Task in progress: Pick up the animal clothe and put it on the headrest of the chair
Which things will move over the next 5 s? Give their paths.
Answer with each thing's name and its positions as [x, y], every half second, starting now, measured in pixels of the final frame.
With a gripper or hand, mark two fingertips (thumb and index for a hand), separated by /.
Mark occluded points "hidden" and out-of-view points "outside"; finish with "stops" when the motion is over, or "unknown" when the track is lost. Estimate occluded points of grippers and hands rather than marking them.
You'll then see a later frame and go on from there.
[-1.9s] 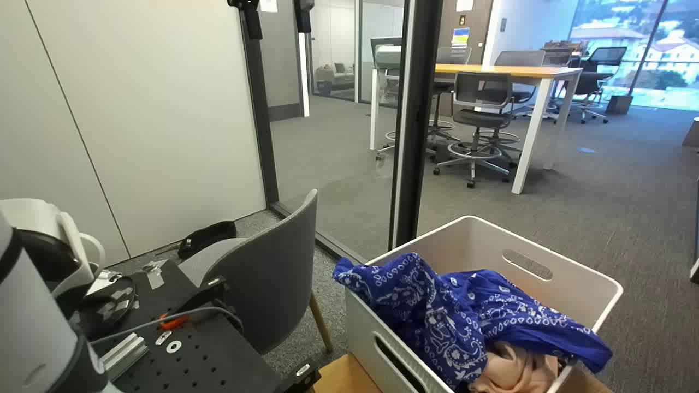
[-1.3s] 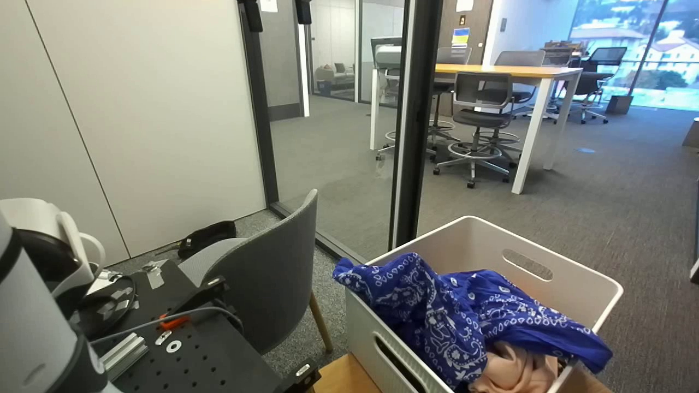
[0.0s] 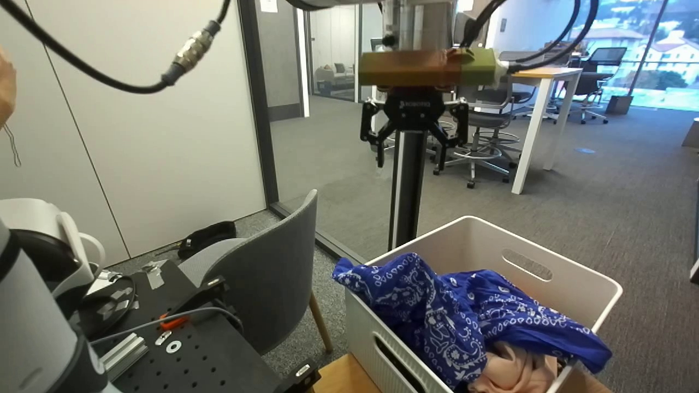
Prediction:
white VR controller: hidden hidden [71, 111] [76, 126] [61, 135] [62, 142] [62, 141] [60, 138] [50, 129] [42, 123] hidden
human hand: outside outside [74, 114]/[63, 120] [79, 127]/[67, 133] [76, 136]/[56, 141] [80, 145]/[59, 148] [79, 144]/[58, 148] [76, 141]/[55, 144] [67, 133]/[45, 135] [59, 128]/[37, 130] outside
gripper: [440, 168]/[384, 166] [466, 223]/[417, 225] [519, 263]/[477, 274] [530, 264]/[493, 277] [523, 282]/[486, 292] [514, 297]/[476, 305] [509, 304]/[477, 310] [497, 311]/[486, 313] [493, 312]/[488, 312] [492, 310]/[488, 311] [494, 284]/[490, 284]

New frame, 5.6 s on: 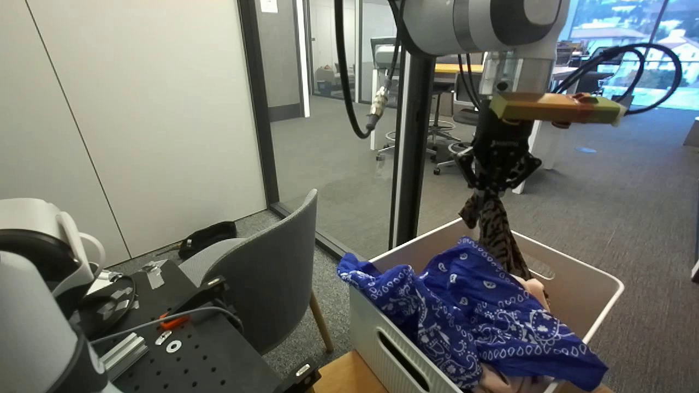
animal print cloth: [498, 253] [443, 199] [388, 159] [356, 156] [339, 174] [318, 198] [298, 222] [286, 225] [277, 228] [279, 232] [282, 237]
gripper: [489, 213]/[485, 213] [449, 140]/[445, 140] [387, 73]/[383, 73] [335, 63]/[331, 63] [327, 92]/[323, 92] [319, 119]/[315, 120] [287, 149]/[284, 150] [248, 160]/[244, 161] [236, 180]/[233, 180] [245, 194]/[242, 194] [250, 199]/[245, 199]

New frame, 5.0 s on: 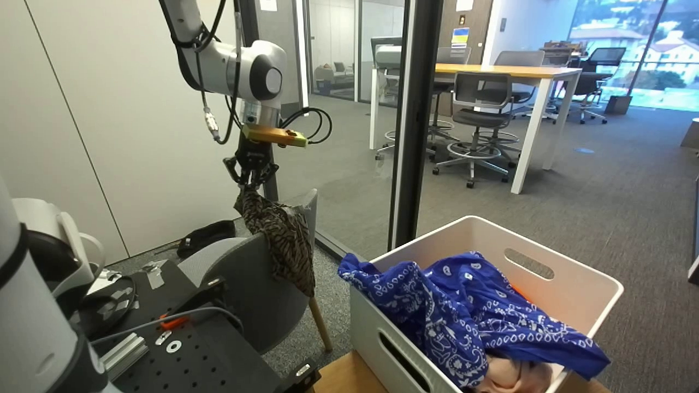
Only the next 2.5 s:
gripper: [250, 199]/[245, 199] [261, 193]/[236, 193] [281, 168]/[242, 166] [287, 131]/[242, 129] [277, 75]/[226, 75] outside

